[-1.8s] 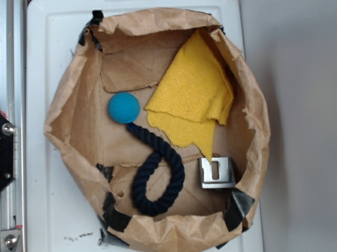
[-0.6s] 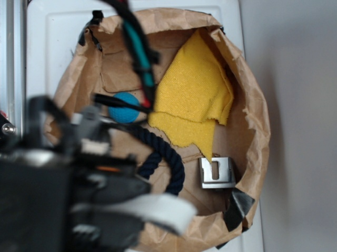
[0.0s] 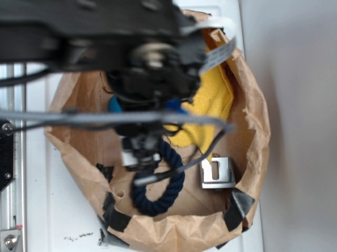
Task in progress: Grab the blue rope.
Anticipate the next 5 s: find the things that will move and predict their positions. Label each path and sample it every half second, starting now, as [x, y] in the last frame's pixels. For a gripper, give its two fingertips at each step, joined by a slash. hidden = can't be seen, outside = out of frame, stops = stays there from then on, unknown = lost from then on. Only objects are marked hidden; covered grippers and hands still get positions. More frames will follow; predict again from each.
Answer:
black robot gripper: [140, 87]/[142, 151] [114, 92]/[133, 145] [74, 97]/[92, 150] [127, 106]/[149, 158] [197, 91]/[223, 133] [201, 87]/[223, 132] [155, 98]/[173, 151] [131, 113]/[152, 166] [125, 127]/[148, 177] [119, 140]/[145, 188] [113, 150]/[147, 197]

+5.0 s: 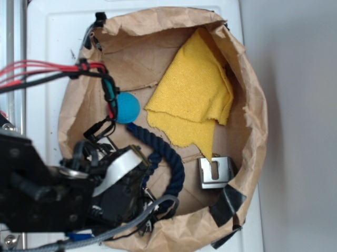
dark blue rope: [157, 171] [157, 171] [157, 171] [157, 171] [157, 171] [157, 171] [158, 171] [160, 171] [161, 171] [162, 172] [173, 165]
light blue ball: [124, 108] [124, 108] [124, 108] [124, 108] [124, 108] [124, 108] [124, 109] [122, 113] [122, 115] [123, 115] [117, 110]
black robot gripper: [113, 150]/[147, 197] [115, 152]/[153, 196] [116, 155]/[158, 196] [117, 155]/[163, 193] [123, 156]/[167, 193] [126, 157]/[170, 193] [128, 157]/[170, 193] [137, 159]/[167, 191] [144, 162]/[164, 190] [149, 168]/[166, 191] [159, 158]/[177, 181]

